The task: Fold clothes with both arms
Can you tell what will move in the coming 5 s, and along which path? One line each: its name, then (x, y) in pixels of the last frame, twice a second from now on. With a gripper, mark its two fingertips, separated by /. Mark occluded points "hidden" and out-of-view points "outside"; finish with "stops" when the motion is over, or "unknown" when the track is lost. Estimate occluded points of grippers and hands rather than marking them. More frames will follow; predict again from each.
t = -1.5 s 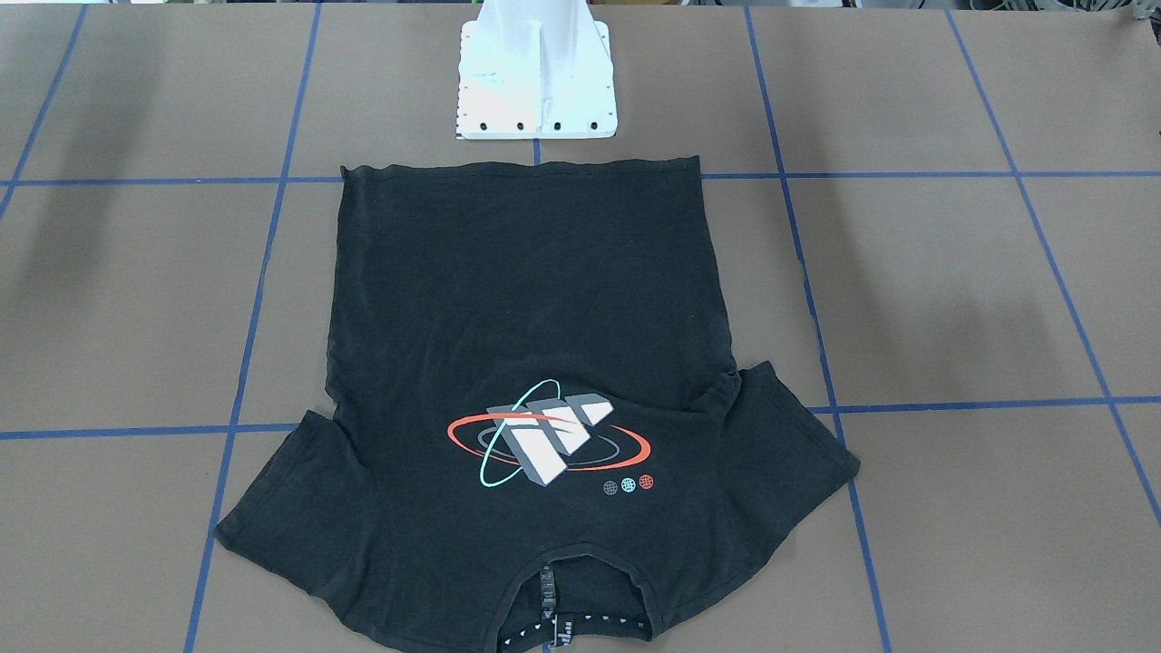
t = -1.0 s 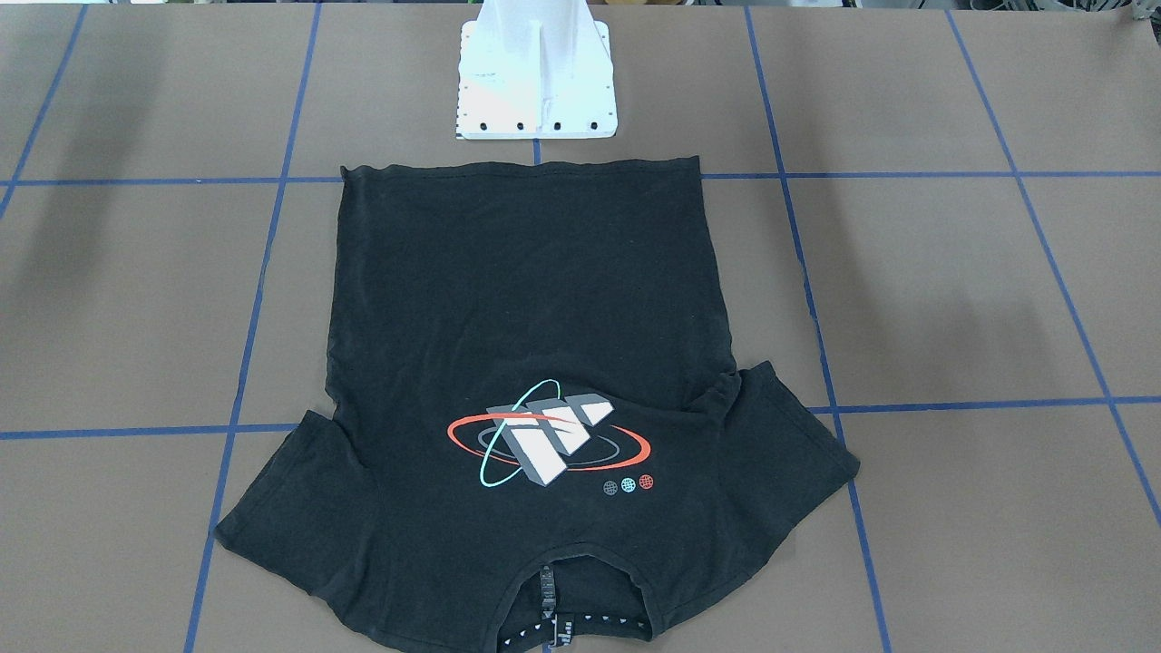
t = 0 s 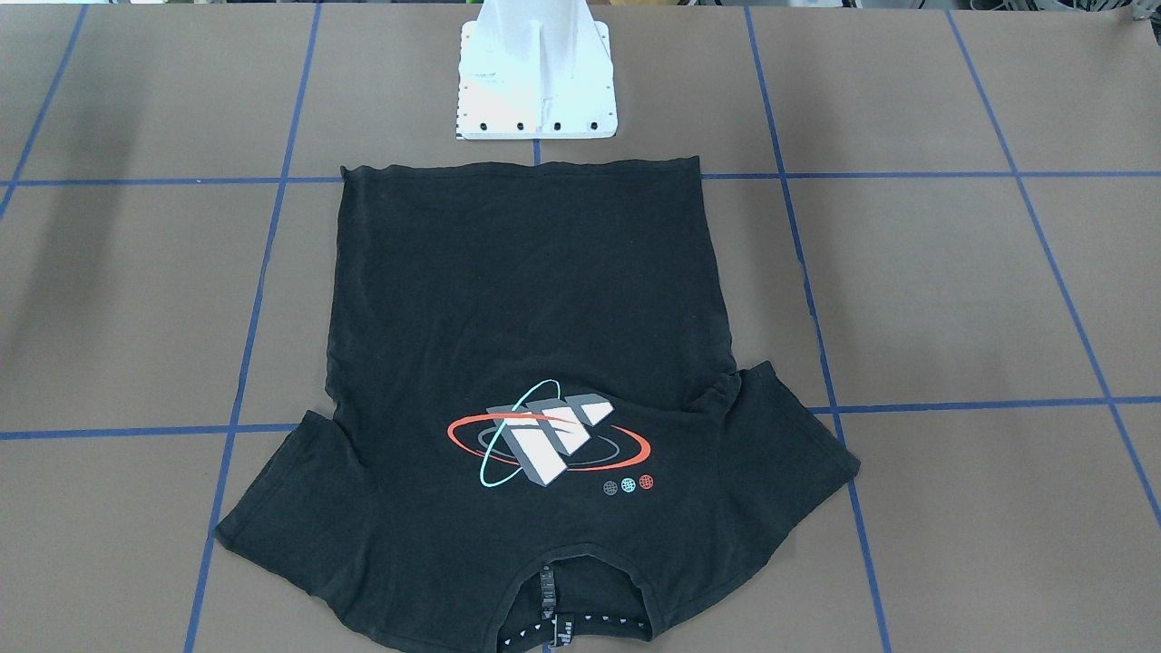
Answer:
robot's left gripper: outside outside outside outside/(1088, 240) (1130, 288)/(1046, 247) (1128, 296)/(1044, 259) (1132, 334)/(1051, 302) stops
robot's right gripper: outside outside outside outside outside (164, 449)/(97, 456) (241, 495)/(185, 498) (261, 524)/(209, 526) (250, 530)/(209, 531) (232, 534)/(231, 534) (248, 532)/(248, 532)

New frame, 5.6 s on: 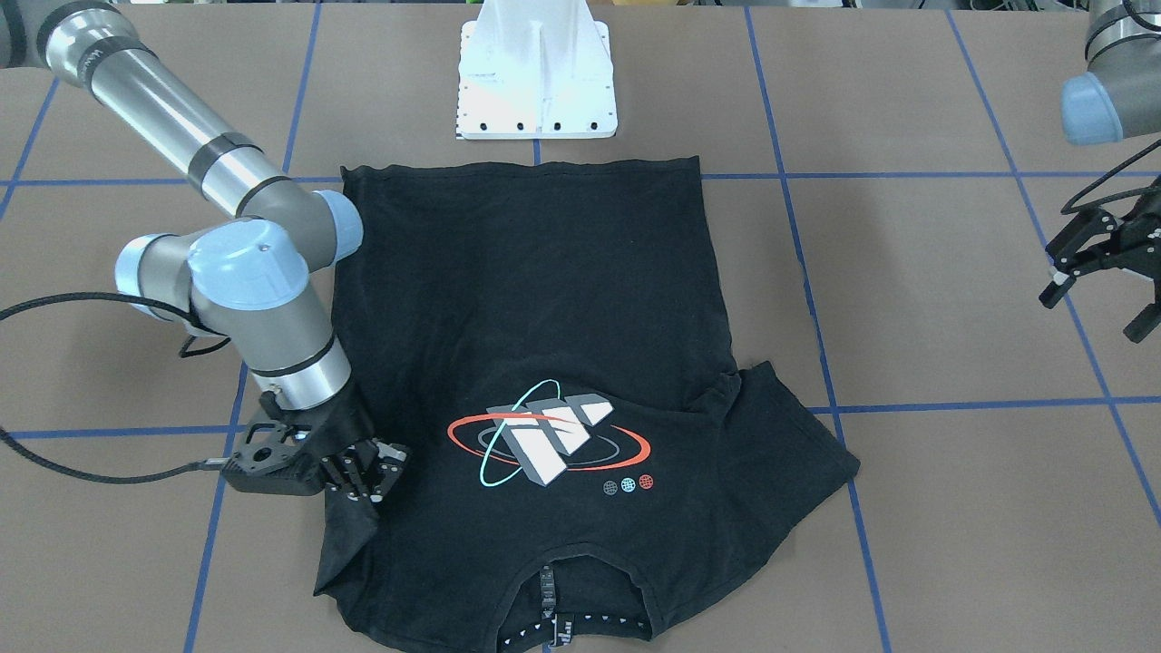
robot's left gripper: (1126, 338)/(1046, 306) (1126, 338)/(1046, 306) (1124, 339)/(1044, 307) (1121, 340)/(1042, 308) (1116, 353)/(1036, 325) (1047, 411)/(974, 400) (935, 457)/(874, 455) (903, 466)/(843, 468) (858, 467)/(820, 466) (857, 470)/(821, 467) (871, 477)/(835, 474)
robot's right gripper: (374, 513)/(374, 513) (432, 517)/(431, 517) (463, 513)/(462, 513) (474, 521)/(468, 520) (484, 525)/(420, 517) (350, 456)/(272, 458) (166, 357)/(81, 367) (88, 329)/outside stops

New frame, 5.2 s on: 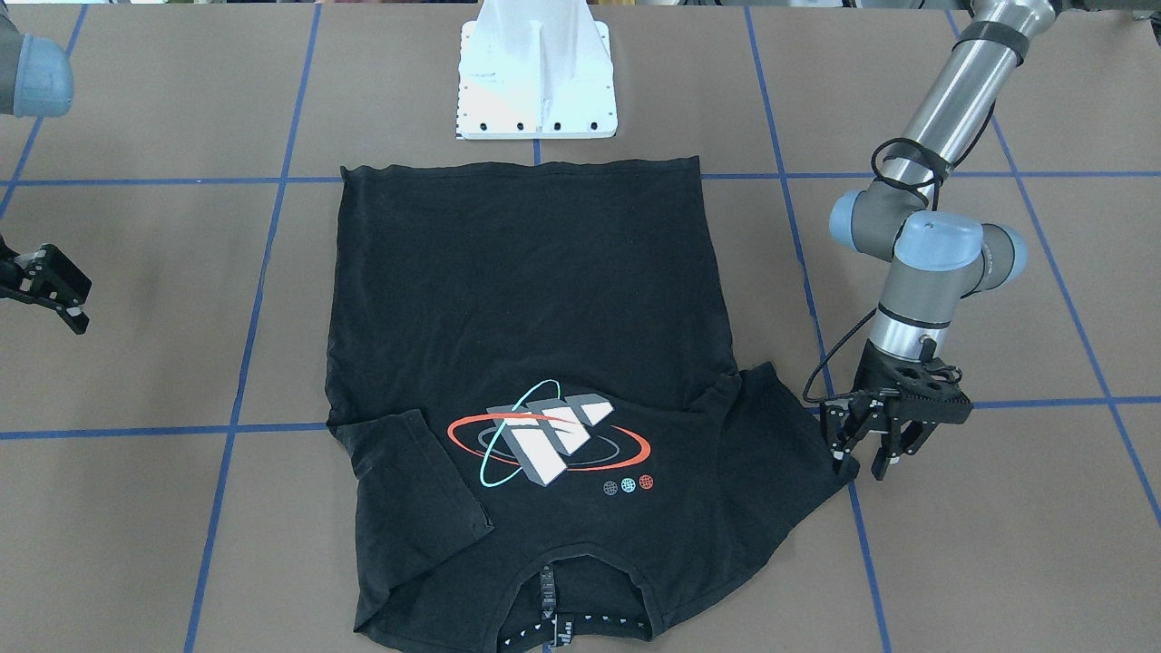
robot's left gripper: (873, 478)/(837, 474) (874, 475)/(840, 471) (872, 474)/(841, 471) (866, 474)/(847, 472) (866, 474)/(846, 472) (864, 474)/(845, 472) (854, 473)/(854, 473) (839, 466)/(838, 466) (806, 462)/(805, 462) (694, 456)/(693, 456) (632, 459)/(630, 459)

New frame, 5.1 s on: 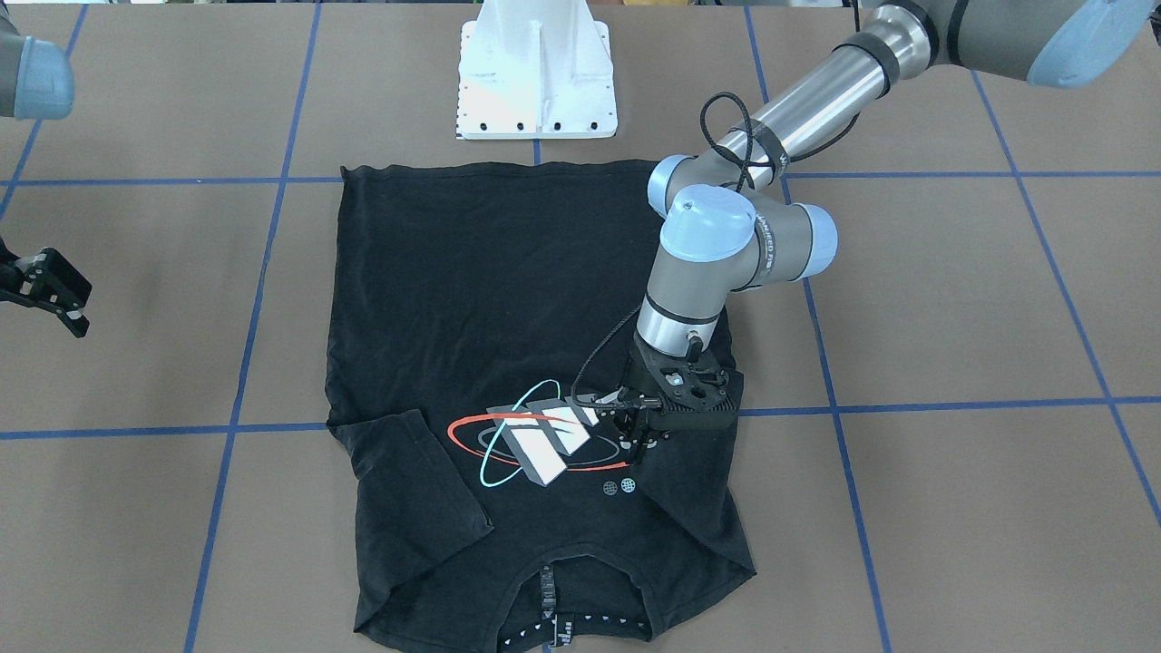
robot's left gripper: (631, 459)/(629, 459) (663, 444)/(605, 437) (735, 330)/(665, 312) (735, 255)/(673, 239) (708, 211)/(654, 201) (707, 182)/(656, 174) (708, 164)/(659, 157) (705, 160)/(659, 154) (696, 161)/(663, 156) (690, 162)/(671, 160) (691, 162)/(673, 160)
robot's right gripper: (82, 332)/outside (87, 328)/outside (150, 264)/(74, 267) (262, 202)/(194, 203) (317, 177)/(253, 176) (327, 170)/(264, 170) (330, 168)/(267, 169) stops

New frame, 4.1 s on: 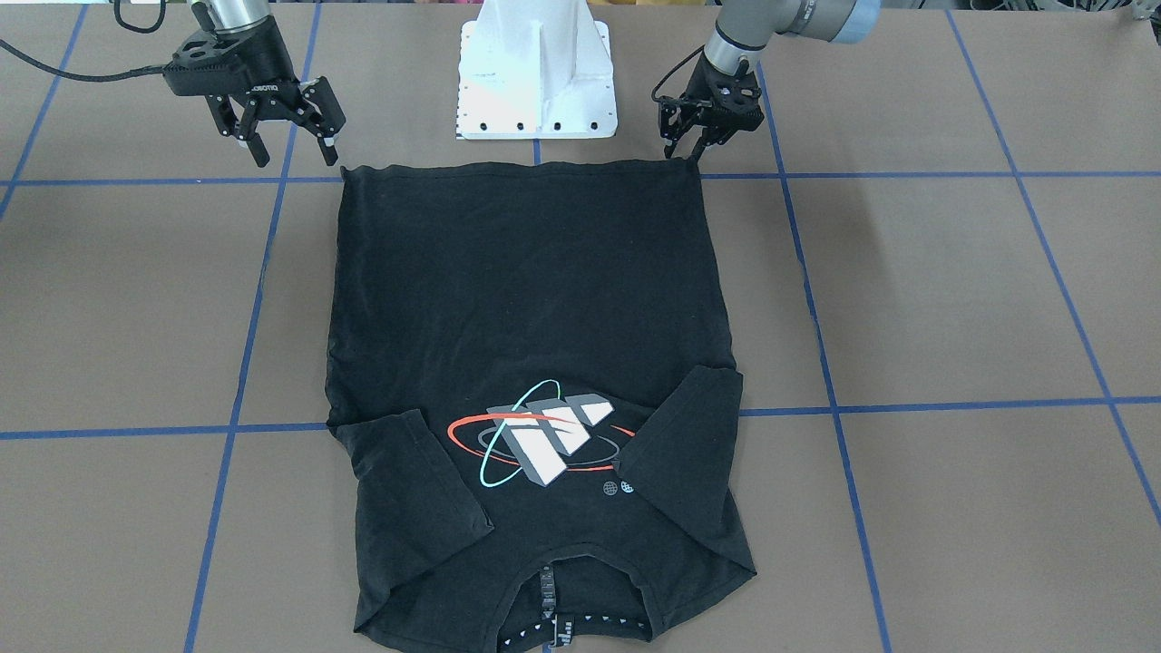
robot's left gripper: (694, 161)/(664, 157) (690, 162)/(672, 160) (692, 162)/(673, 160) (692, 163)/(674, 160) (692, 164)/(676, 161) (692, 164)/(686, 163) stops
robot's right gripper: (332, 164)/(269, 166) (333, 162)/(270, 164) (333, 162)/(270, 163) (333, 161)/(271, 163) (334, 161)/(271, 163) (335, 160)/(272, 163) (332, 162)/(269, 164) (337, 170)/(275, 170) (357, 166)/(297, 165) (368, 173)/(315, 173) (364, 177)/(317, 179)

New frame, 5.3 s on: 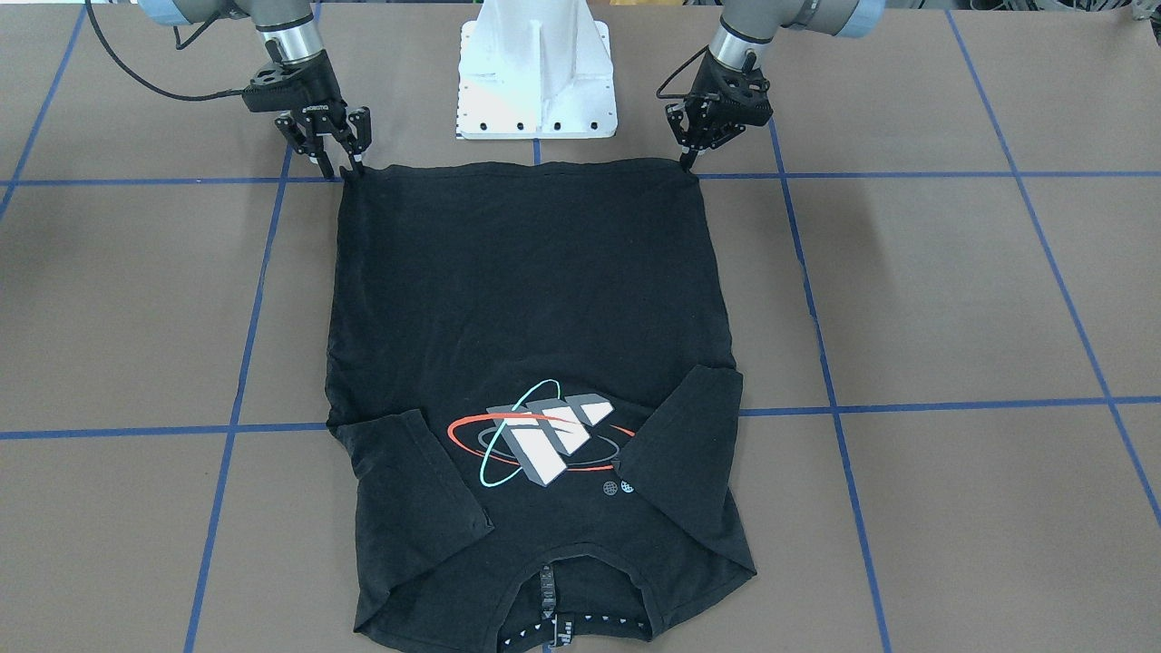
black printed T-shirt: (537, 404) (537, 404) (537, 404) (533, 395) (528, 371) (516, 290) (512, 289) (511, 308) (510, 326) (510, 341) (510, 356)
robot's left gripper: (683, 168)/(683, 168) (684, 168)/(684, 168) (683, 167)/(683, 167) (677, 142)/(677, 142) (697, 105)/(697, 105) (701, 26)/(701, 26) (687, 2)/(687, 1) (683, 90)/(683, 90) (686, 180)/(685, 180) (714, 222)/(713, 222) (709, 298)/(709, 298)
robot's right gripper: (362, 177)/(331, 178) (354, 174)/(349, 174) (355, 166)/(353, 166) (356, 125)/(355, 125) (325, 80)/(323, 80) outside outside (316, 23)/(314, 23) (312, 72)/(309, 72) (306, 129)/(304, 129) (309, 174)/(307, 173)

